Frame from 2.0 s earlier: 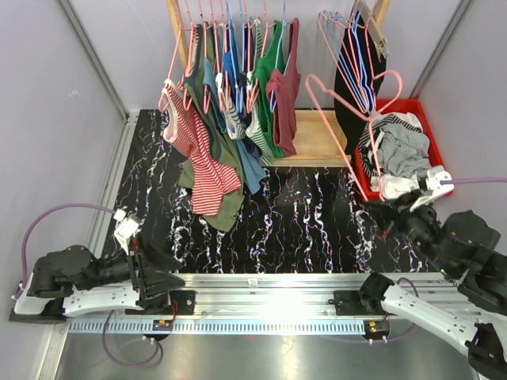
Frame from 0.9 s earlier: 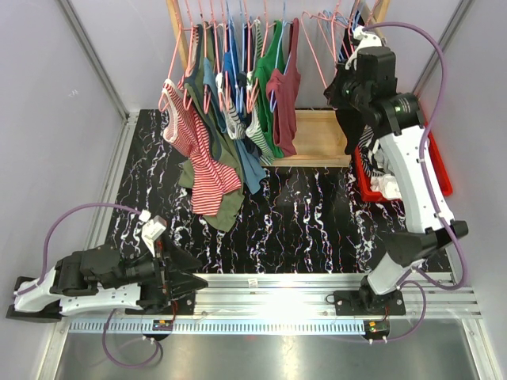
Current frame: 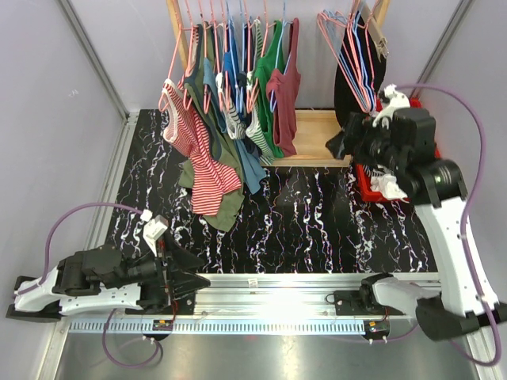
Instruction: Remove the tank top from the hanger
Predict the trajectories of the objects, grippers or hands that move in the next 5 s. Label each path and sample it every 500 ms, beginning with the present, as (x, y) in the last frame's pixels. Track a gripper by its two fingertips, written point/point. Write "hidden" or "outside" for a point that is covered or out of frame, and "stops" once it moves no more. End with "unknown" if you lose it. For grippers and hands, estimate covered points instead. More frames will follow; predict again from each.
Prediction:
light blue hanger: (282, 62) (282, 62) (282, 62) (289, 60) (296, 59) (296, 58) (295, 58) (296, 57) (300, 56) (321, 56) (355, 90)
maroon tank top: (284, 97) (284, 97) (284, 97) (288, 97) (292, 97) (294, 97) (294, 97) (295, 97) (296, 96) (305, 93) (328, 121)
robot's left gripper: (204, 262)/(210, 281) (204, 261)/(210, 280) (200, 260)/(205, 278) (199, 259)/(204, 277) (199, 259)/(204, 277) (199, 260)/(204, 277) (199, 259)/(204, 276) (199, 260)/(204, 276) (198, 260)/(204, 277) (196, 258)/(202, 275) (194, 254)/(200, 272)
robot's right gripper: (326, 144)/(354, 148) (275, 114)/(305, 115) (270, 88)/(301, 89) (291, 92)/(306, 91) (302, 91)/(306, 90) (299, 91)/(313, 89) (299, 90)/(314, 86) (301, 94)/(311, 91) (307, 91)/(308, 91) (323, 79)/(324, 79) (347, 147)/(348, 146)

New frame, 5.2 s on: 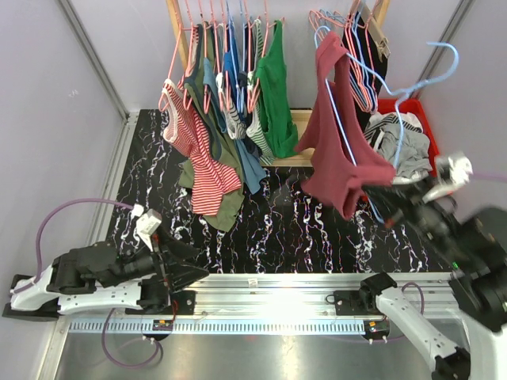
light blue hanger: (374, 112) (336, 158) (297, 204) (279, 227) (281, 228) (283, 226) (288, 219) (292, 211) (264, 264) stops
maroon tank top: (341, 141) (317, 186) (292, 232) (281, 254) (281, 255) (282, 254) (283, 249) (296, 255) (289, 259) (290, 261) (294, 264)
robot's left gripper: (199, 251)/(208, 271) (202, 248)/(213, 268) (205, 240)/(227, 253) (206, 232)/(234, 241) (224, 221)/(241, 226) (214, 215)/(215, 215) (200, 222)/(201, 222) (191, 225)/(212, 236) (184, 232)/(203, 246) (204, 269)/(208, 294) (204, 294)/(199, 315)
robot's right gripper: (363, 183)/(364, 182) (321, 249)/(321, 249) (307, 259)/(307, 259) (309, 259)/(309, 258) (311, 260)/(311, 260) (313, 265)/(314, 264) (328, 266)/(328, 265) (325, 254)/(325, 253) (319, 292)/(319, 291) stops

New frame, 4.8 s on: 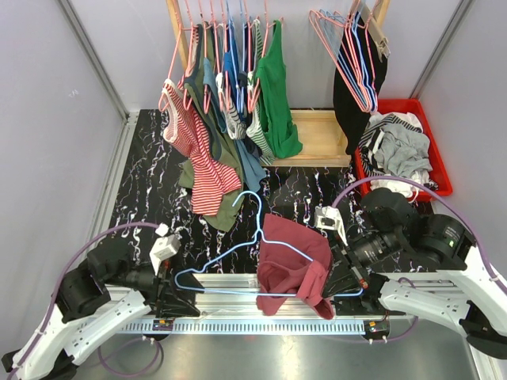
light blue hanger: (264, 265) (262, 267) (262, 274) (260, 277) (234, 241) (216, 215) (211, 204) (205, 194) (214, 195) (220, 199) (221, 202)
maroon tank top: (294, 264) (294, 264) (294, 265) (292, 266) (297, 268) (304, 262) (315, 243) (328, 223) (390, 165) (381, 142) (388, 144)
robot's left gripper: (204, 291)/(200, 312) (202, 291)/(195, 318) (198, 305)/(195, 313) (197, 305)/(197, 306) (203, 285)/(203, 285) (178, 259)/(178, 259) (178, 256)/(178, 256) (182, 253)/(183, 253) (190, 253)/(190, 253) (192, 257)/(192, 257) (192, 259)/(192, 259)
robot's right gripper: (321, 293)/(321, 293) (321, 295)/(321, 294) (322, 296)/(322, 295) (318, 295)/(318, 285) (312, 232)/(342, 225) (289, 266)/(317, 263) (298, 271)/(299, 271) (350, 209)/(351, 209) (416, 132)/(416, 133) (385, 148)/(386, 148) (404, 127)/(419, 151)

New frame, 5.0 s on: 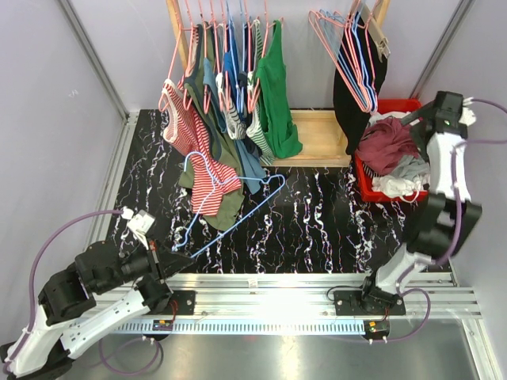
light blue hanger: (221, 202) (227, 218) (232, 245) (232, 254) (233, 258) (233, 258) (275, 217) (351, 149) (340, 87) (326, 51) (328, 57)
robot's left gripper: (192, 259)/(192, 259) (189, 272)/(189, 273) (179, 297)/(179, 297) (178, 301)/(178, 301) (174, 302)/(174, 302) (174, 302)/(174, 302) (193, 276)/(198, 295) (193, 246)/(212, 260) (199, 244)/(219, 259) (196, 245)/(214, 258) (197, 246)/(214, 259)
robot's right gripper: (404, 127)/(419, 151) (350, 184)/(365, 200) (306, 231)/(313, 225) (293, 264)/(302, 249) (298, 276)/(298, 271) (299, 280)/(299, 279) (314, 261)/(314, 261) (364, 209)/(365, 209) (340, 120)/(340, 120) (329, 92)/(330, 92) (325, 115)/(356, 115)

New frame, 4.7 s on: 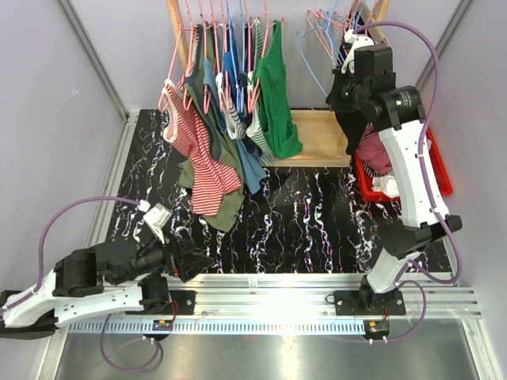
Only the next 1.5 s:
light blue hanger: (322, 57) (333, 56) (326, 49) (329, 51)
robot's left gripper: (196, 246)/(213, 259) (197, 246)/(214, 259) (206, 245)/(224, 258) (222, 241)/(242, 255)
robot's right gripper: (329, 101)/(329, 101) (344, 136)/(379, 138) (336, 186)/(365, 186) (342, 205)/(367, 201)

